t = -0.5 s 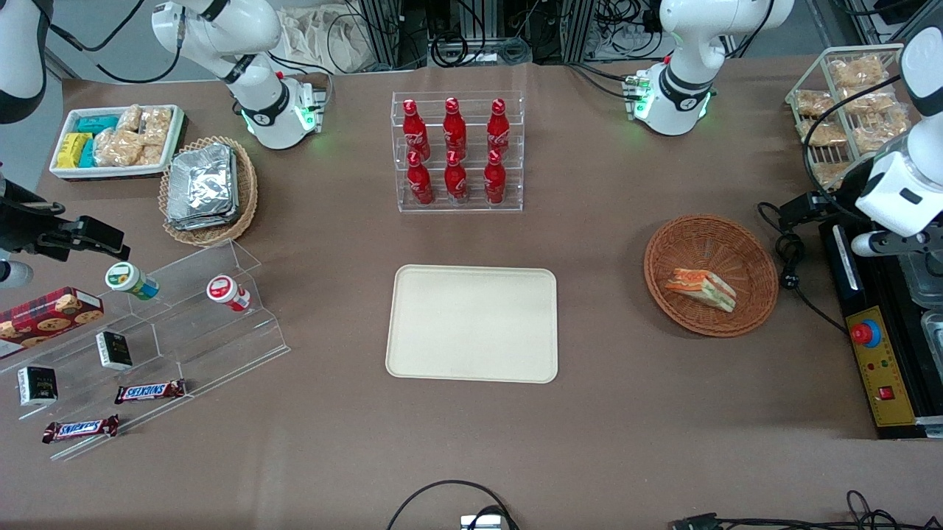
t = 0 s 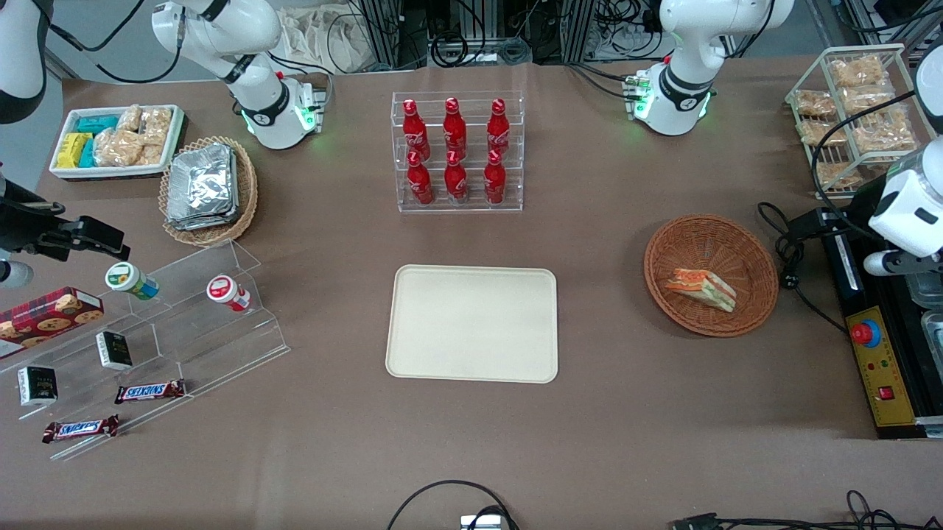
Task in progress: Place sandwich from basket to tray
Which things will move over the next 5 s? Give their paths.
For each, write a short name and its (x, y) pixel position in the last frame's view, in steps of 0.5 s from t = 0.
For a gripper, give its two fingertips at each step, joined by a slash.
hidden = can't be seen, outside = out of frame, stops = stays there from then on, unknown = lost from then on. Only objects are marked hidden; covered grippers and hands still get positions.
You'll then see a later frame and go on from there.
wrapped triangular sandwich: (701, 289) (701, 289) (701, 289) (701, 289) (701, 287) (700, 288) (693, 296) (686, 305) (622, 304) (551, 296) hidden
gripper: (791, 239)/(846, 233) (783, 274)/(814, 238) (764, 304)/(760, 259) (711, 306)/(713, 264) (699, 290)/(710, 252) (697, 289)/(708, 254) (702, 290)/(707, 274) (705, 296)/(710, 288) (618, 290)/(626, 286) (547, 281)/(555, 280) (523, 280)/(531, 280)

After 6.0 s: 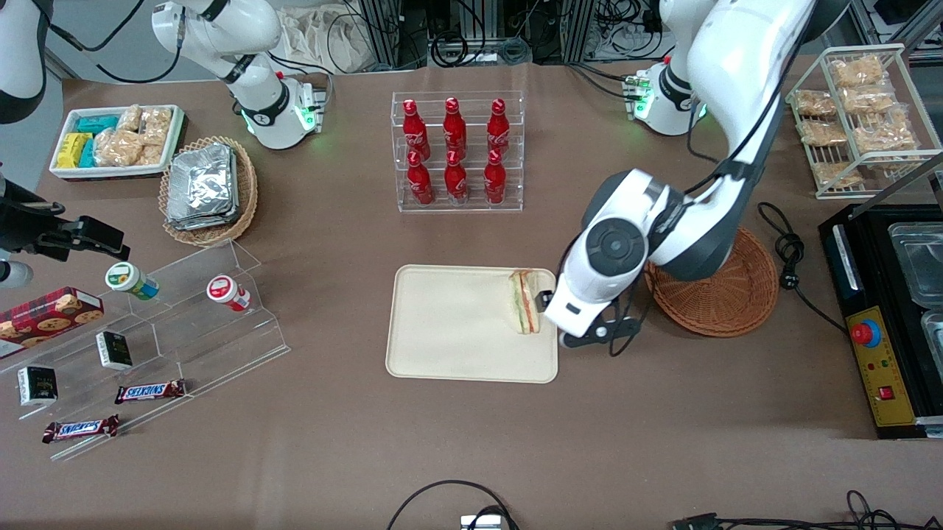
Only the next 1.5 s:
gripper: (552, 307)/(596, 298) (610, 271)/(655, 256) (686, 255)/(736, 243) (731, 236)/(785, 228)

